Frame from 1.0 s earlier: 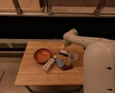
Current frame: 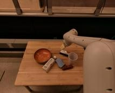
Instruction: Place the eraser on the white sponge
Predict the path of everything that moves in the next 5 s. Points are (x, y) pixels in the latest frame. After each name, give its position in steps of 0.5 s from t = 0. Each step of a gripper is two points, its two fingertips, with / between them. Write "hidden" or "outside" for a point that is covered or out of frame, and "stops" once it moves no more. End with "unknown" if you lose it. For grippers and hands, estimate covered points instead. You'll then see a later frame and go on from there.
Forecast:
black and white eraser: (65, 54) (65, 54) (65, 54) (65, 54) (65, 54) (65, 54) (66, 54) (66, 53) (65, 49) (62, 47) (57, 48)
robot's right gripper: (61, 49)/(69, 44) (61, 49)/(69, 44) (61, 49)/(69, 44) (61, 50)/(68, 43) (60, 54)/(66, 47) (61, 55)/(67, 49) (62, 54)/(65, 50) (64, 52)/(64, 52) (63, 48)/(64, 47) (60, 44)/(60, 43) (55, 46)/(55, 46)

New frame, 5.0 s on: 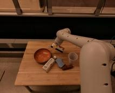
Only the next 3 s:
black and white eraser: (57, 48) (57, 49) (56, 51) (57, 55) (58, 59) (59, 61) (59, 61)
robot's right gripper: (55, 46)/(55, 46) (55, 47)/(55, 46) (53, 50)/(53, 49) (54, 54)/(54, 53) (56, 58)/(56, 57) (56, 60)/(57, 58) (54, 62)/(59, 55)

